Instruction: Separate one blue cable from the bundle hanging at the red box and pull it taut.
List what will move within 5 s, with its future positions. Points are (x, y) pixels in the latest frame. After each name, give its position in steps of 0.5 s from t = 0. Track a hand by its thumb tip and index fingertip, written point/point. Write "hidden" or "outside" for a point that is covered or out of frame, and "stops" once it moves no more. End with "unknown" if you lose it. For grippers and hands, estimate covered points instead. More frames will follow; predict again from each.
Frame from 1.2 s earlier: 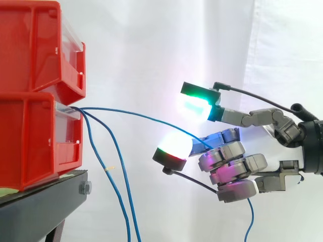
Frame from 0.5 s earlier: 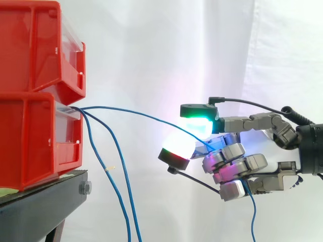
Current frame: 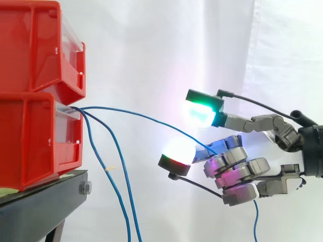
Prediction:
blue cable: (191, 137) (192, 142) (192, 146) (194, 136) (195, 136) (195, 133) (195, 131) (195, 128) (196, 122) (196, 123) (195, 119)
five-fingered robot hand: (197, 114)/(181, 150) (199, 133)/(182, 156) (200, 139)/(183, 156) (203, 128)/(185, 146) (204, 116)/(186, 148) (203, 118)/(187, 146) (202, 120)/(189, 144) (202, 120)/(190, 140) (202, 114)/(191, 134) (203, 113)/(191, 135) (204, 109)/(189, 132)

